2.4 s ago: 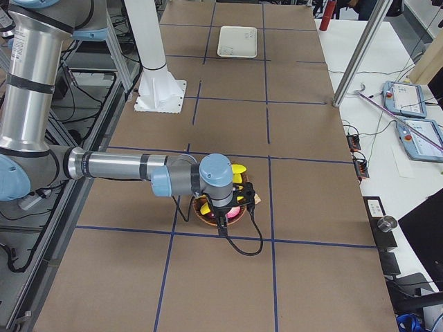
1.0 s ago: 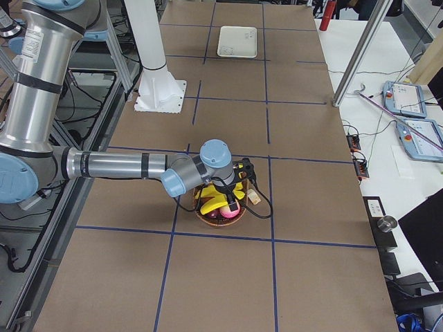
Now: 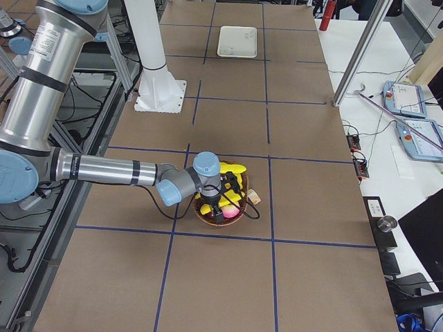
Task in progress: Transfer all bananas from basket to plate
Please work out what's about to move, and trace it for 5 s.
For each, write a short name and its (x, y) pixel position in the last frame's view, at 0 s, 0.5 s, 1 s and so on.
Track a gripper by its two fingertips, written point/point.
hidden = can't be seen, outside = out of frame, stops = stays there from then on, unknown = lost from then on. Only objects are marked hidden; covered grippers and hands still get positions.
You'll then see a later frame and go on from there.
yellow banana: (221, 202) (224, 201) (227, 200) (240, 188) (254, 152) (256, 116) (247, 89) (242, 69) (243, 63) (244, 57) (244, 52)
robot's left gripper: outside/(236, 1) outside/(236, 1) outside/(236, 1) outside/(236, 1) outside outside/(253, 3) (257, 17)/(256, 20) (258, 30)/(258, 32) (256, 35)/(259, 35) (253, 43)/(257, 43) (251, 48)/(255, 47)
robot's right gripper: (209, 201)/(218, 219) (212, 208)/(216, 217) (216, 205)/(219, 213) (227, 197)/(230, 205) (244, 157)/(247, 165) (247, 114)/(248, 121) (240, 87)/(241, 93) (230, 71)/(231, 77) (233, 64)/(234, 71) (234, 59)/(234, 65) (233, 54)/(233, 61)

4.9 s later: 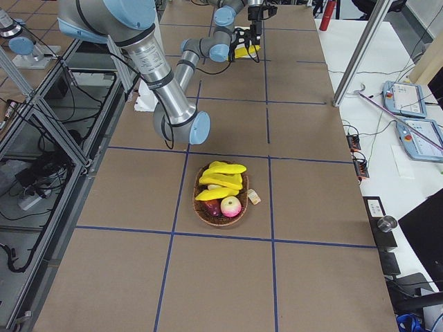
yellow banana: (244, 52) (243, 51) (243, 50) (244, 50) (248, 49) (251, 48) (252, 42) (251, 27) hidden hidden hidden
robot's left gripper: (252, 47)/(256, 47) (250, 51)/(253, 50) (250, 52)/(252, 52) (250, 53)/(252, 53) (250, 53)/(252, 53) (253, 54)/(255, 54) (263, 41)/(266, 42) (259, 25)/(261, 26) (246, 23)/(248, 25) stops
robot's right gripper: (233, 55)/(233, 61) (233, 53)/(233, 59) (233, 53)/(233, 59) (233, 52)/(233, 59) (233, 47)/(233, 62) (232, 46)/(232, 62) (231, 54)/(230, 70) (238, 69)/(236, 83) (241, 80)/(241, 93) stops

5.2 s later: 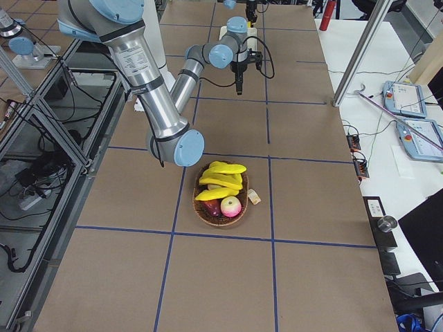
robot's left gripper: (247, 26)/(249, 29) (248, 22)/(252, 27) (254, 18)/(257, 22) stops
robot's right gripper: (239, 81)/(239, 94) (239, 80)/(239, 93) (235, 91)/(236, 105) (226, 116)/(230, 130) (217, 138)/(222, 153) (212, 159)/(217, 177) (209, 177)/(214, 196) (207, 186)/(211, 205) (209, 186)/(213, 205) (213, 185)/(216, 201) (213, 184)/(215, 197)

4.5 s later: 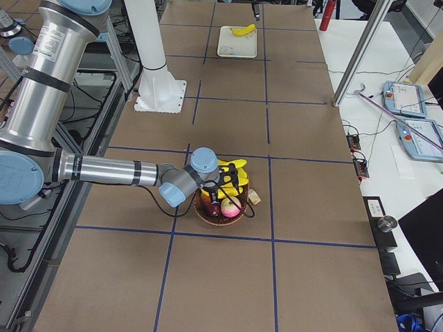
yellow banana: (223, 192) (222, 192) (221, 192) (220, 193) (218, 194) (219, 191) (221, 186) (222, 181) (226, 179) (230, 177) (239, 166)
robot's right gripper: (213, 185)/(216, 201) (213, 184)/(215, 198) (212, 183)/(214, 196) (206, 188)/(207, 202) (205, 186)/(204, 200) (206, 186)/(206, 197) (208, 185)/(208, 195) (215, 178)/(215, 188) (220, 171)/(219, 181) (226, 172)/(225, 182) (233, 170)/(232, 180)

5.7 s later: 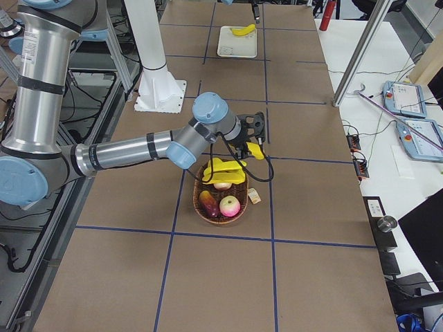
yellow banana: (253, 149) (263, 117) (268, 91) (265, 80) (261, 68) (258, 61) (256, 57) (255, 55) (254, 54) (256, 50) (261, 44)
robot's left gripper: (253, 21)/(255, 25) (257, 28)/(261, 30) (255, 40)/(261, 41) (254, 49)/(267, 47) (254, 51)/(269, 49) (252, 54)/(268, 52) (251, 57)/(267, 56) (248, 60)/(263, 60) (251, 62)/(258, 62) (252, 61)/(259, 60) (255, 59)/(262, 59)
robot's right gripper: (249, 142)/(249, 152) (262, 106)/(263, 115) (266, 81)/(265, 89) (263, 67)/(262, 75) (257, 59)/(257, 67) (252, 54)/(252, 62) (250, 51)/(250, 59) (250, 48)/(250, 56) (249, 48)/(249, 55) (248, 42)/(248, 59) (247, 43)/(247, 61)

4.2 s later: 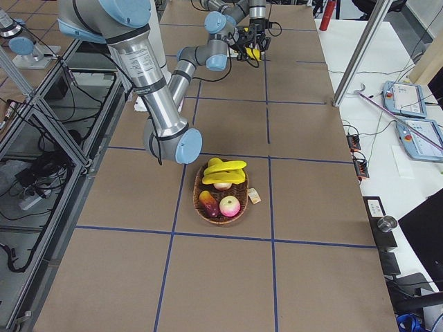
yellow banana: (253, 53) (258, 48) (262, 42) (265, 37) (260, 32) (256, 30) (253, 31) (250, 32) (248, 35) (247, 38) (246, 40)
robot's left gripper: (252, 61)/(259, 61) (252, 61)/(259, 60) (257, 56)/(263, 56) (263, 44)/(268, 45) (260, 36)/(264, 37) (251, 31)/(254, 33) (248, 29)/(251, 31) (247, 33)/(251, 35) (245, 33)/(251, 37) (244, 29)/(250, 33) (248, 33)/(253, 35)
robot's right gripper: (249, 46)/(249, 56) (248, 41)/(248, 59) (248, 45)/(247, 63) (251, 60)/(250, 76) (246, 75)/(246, 90) (243, 96)/(245, 110) (241, 105)/(244, 118) (241, 105)/(244, 119) (240, 105)/(243, 119) (237, 108)/(240, 122) (229, 122)/(232, 137)

